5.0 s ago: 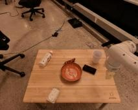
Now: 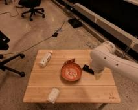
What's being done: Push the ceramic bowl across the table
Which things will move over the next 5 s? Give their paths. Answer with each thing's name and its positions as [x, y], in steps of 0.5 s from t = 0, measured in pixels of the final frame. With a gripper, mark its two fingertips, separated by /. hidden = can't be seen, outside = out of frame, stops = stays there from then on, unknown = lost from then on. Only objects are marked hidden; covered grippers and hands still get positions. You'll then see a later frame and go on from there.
robot's right gripper: [95, 79]/[87, 67] [95, 79]/[86, 68] [94, 78]/[85, 68] [92, 78]/[83, 67] [89, 80]/[79, 70] [84, 81]/[74, 73] [79, 80]/[70, 73] [75, 80]/[65, 73] [73, 80]/[64, 73] stops

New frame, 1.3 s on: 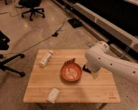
robot's right gripper: [92, 78]/[83, 67] [91, 79]/[82, 69] [86, 81]/[76, 72] [81, 81]/[72, 72] [76, 80]/[67, 73] [73, 80]/[64, 73] [74, 80]/[64, 73] [73, 80]/[64, 73] [74, 80]/[64, 72] [73, 80]/[64, 73] [72, 79]/[62, 73]

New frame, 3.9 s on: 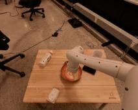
robot's right gripper: [74, 80]/[64, 73] [74, 80]/[64, 73] [72, 79]/[62, 73] [72, 78]/[62, 71] [73, 77]/[64, 71] [74, 77]/[65, 71] [74, 77]/[65, 71] [75, 76]/[66, 70] [75, 76]/[66, 70] stops

